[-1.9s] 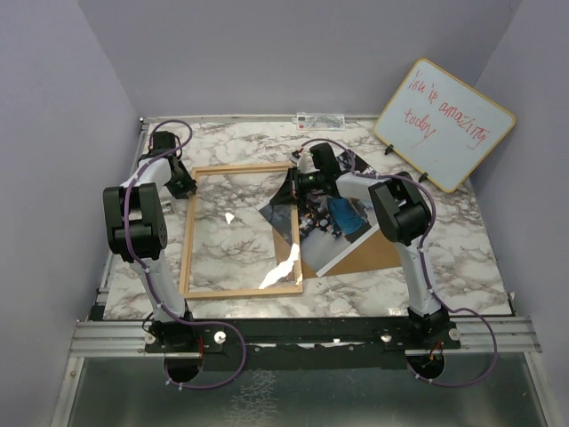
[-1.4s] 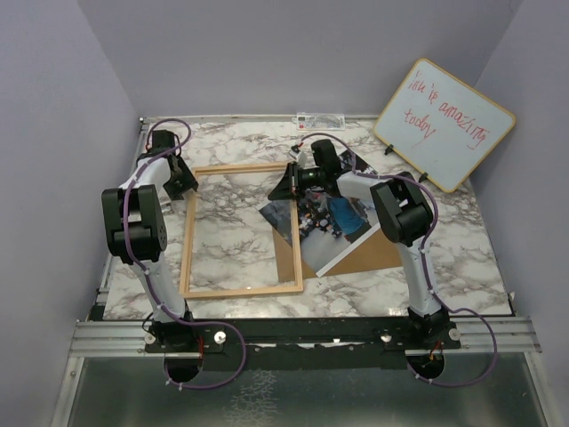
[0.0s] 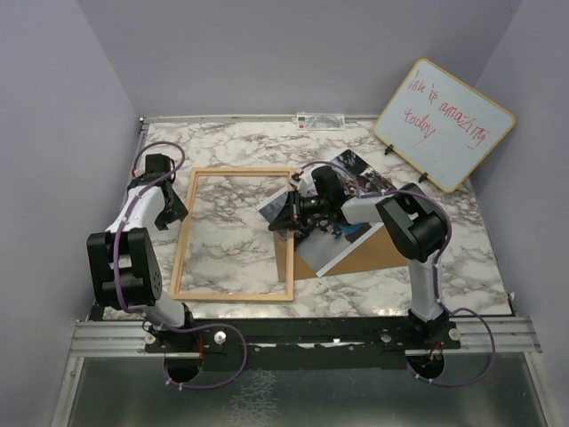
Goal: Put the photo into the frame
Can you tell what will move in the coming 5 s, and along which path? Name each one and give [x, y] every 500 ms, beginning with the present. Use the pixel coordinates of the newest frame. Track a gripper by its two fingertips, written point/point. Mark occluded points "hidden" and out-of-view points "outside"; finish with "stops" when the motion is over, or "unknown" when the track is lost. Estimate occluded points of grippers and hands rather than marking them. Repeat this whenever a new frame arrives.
wooden picture frame: [237, 233] [237, 233] [247, 226] [257, 219] [263, 214] stops
clear plastic sheet: [237, 232] [237, 231] [247, 224] [256, 216] [262, 210] [262, 206] [259, 204] [256, 204] stops
robot's left gripper: [168, 227]/[180, 220] [174, 235]/[186, 228] [191, 234]/[194, 232] [200, 230]/[201, 230] [203, 221]/[220, 216] [187, 203]/[203, 194] [196, 216]/[205, 210] [200, 208]/[204, 205] stops
robot's right gripper: [271, 228]/[271, 228] [269, 219]/[269, 219] [277, 207]/[277, 207] [279, 208]/[279, 208] [289, 200]/[289, 200] [285, 185]/[285, 185] [275, 184]/[275, 184] [269, 187]/[269, 187] stops

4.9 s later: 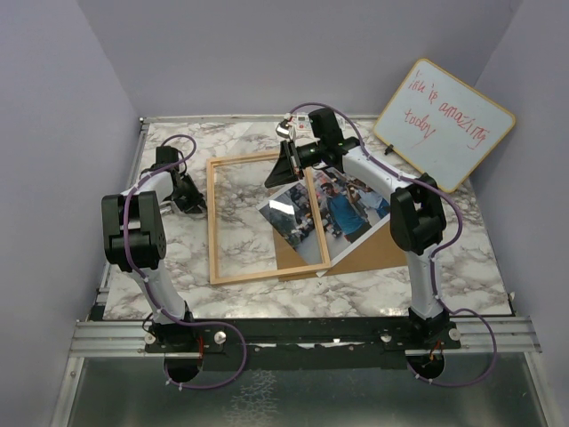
robot's right gripper: [266, 186]/[266, 186] [263, 180]/[263, 180] [262, 183]/[262, 183] [261, 185]/[261, 185] [263, 186]/[263, 187] [265, 187]/[267, 189] [269, 195]/[270, 198] [268, 195]/[271, 198] [269, 195]/[273, 200] stops

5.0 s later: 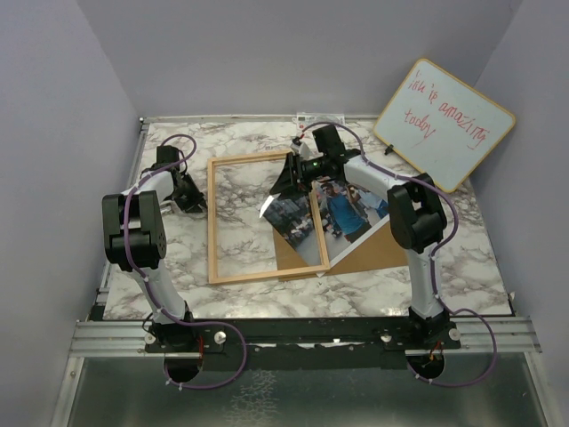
robot's right gripper: [271, 193]/[277, 199] [274, 199]/[281, 205] [276, 202]/[286, 209] [277, 204]/[288, 212] [277, 202]/[292, 212] [280, 203]/[298, 212] [284, 200]/[303, 209] [294, 201]/[314, 208] [303, 199]/[315, 202] [302, 202]/[315, 205] [300, 203]/[313, 207]

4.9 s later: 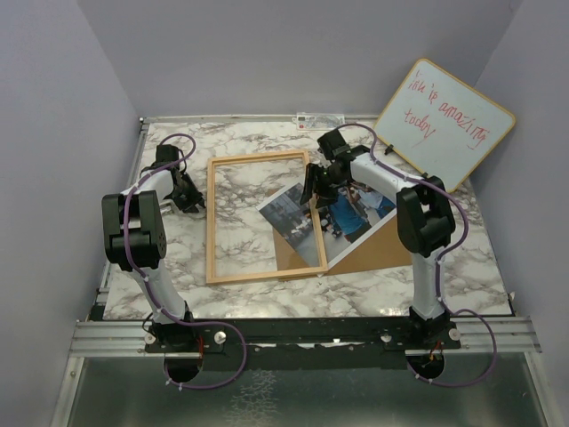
robot's left gripper: [199, 209]/[204, 206] [199, 210]/[204, 206] [198, 209]/[203, 206] [199, 209]/[204, 205] [199, 209]/[205, 205] [199, 208]/[205, 204] [196, 204]/[202, 200] [197, 203]/[207, 196] [202, 205]/[212, 198] stops
robot's right gripper: [301, 204]/[315, 207] [297, 201]/[310, 205] [294, 195]/[306, 199] [289, 192]/[301, 195] [293, 175]/[307, 177] [292, 177]/[306, 179] [293, 172]/[306, 174] [293, 164]/[307, 167] [292, 166]/[305, 169] [288, 167]/[300, 170] [285, 169]/[296, 172]

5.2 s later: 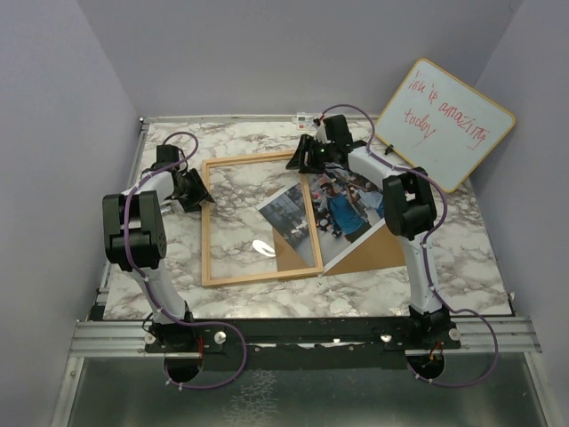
wooden picture frame: [257, 217] [258, 218] [259, 219] [260, 220] [253, 225] [249, 228] [249, 229] [249, 229] [249, 229] [254, 229] [268, 232]
clear plastic sheet: [257, 217] [258, 218] [259, 219] [260, 220] [253, 225] [249, 228] [249, 229] [249, 229] [249, 229] [254, 229] [268, 232]
robot's left gripper: [204, 207]/[214, 200] [191, 195]/[211, 182] [191, 196]/[214, 181] [192, 191]/[214, 175] [195, 196]/[216, 179] [195, 196]/[216, 179] [196, 195]/[217, 179] [196, 195]/[217, 179] [196, 194]/[215, 180] [202, 196]/[220, 182] [219, 193]/[236, 182]
robot's right gripper: [287, 169]/[298, 173] [287, 170]/[299, 173] [288, 170]/[302, 174] [290, 173]/[303, 176] [280, 174]/[291, 181] [279, 174]/[287, 181] [287, 181]/[298, 185] [292, 167]/[302, 169] [270, 176]/[278, 178] [253, 179]/[260, 182] [249, 161]/[262, 158]

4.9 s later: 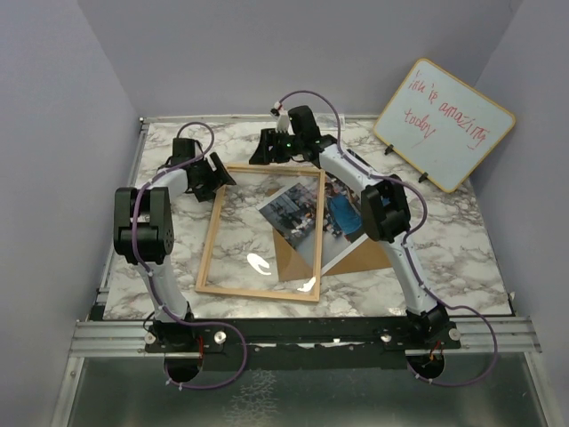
wooden picture frame: [266, 231] [277, 234] [281, 236] [281, 241] [280, 245] [281, 245] [281, 247] [280, 249] [281, 251] stops
clear plastic sheet: [266, 231] [277, 234] [281, 236] [281, 239] [280, 243] [281, 243] stops
robot's left gripper: [217, 194]/[234, 182] [233, 193]/[245, 186] [234, 194]/[247, 186] [234, 192]/[246, 184] [236, 188]/[241, 185] [236, 186]/[239, 185] [235, 186]/[238, 185] [233, 186]/[233, 186] stops
robot's right gripper: [250, 164]/[262, 163] [256, 172]/[268, 167] [264, 173]/[275, 168] [262, 178]/[269, 174] [265, 180]/[269, 177] [266, 178]/[269, 176] [267, 178]/[269, 176] [269, 178]/[270, 176] [272, 177]/[272, 176] [274, 173]/[273, 172] [272, 167]/[273, 165]

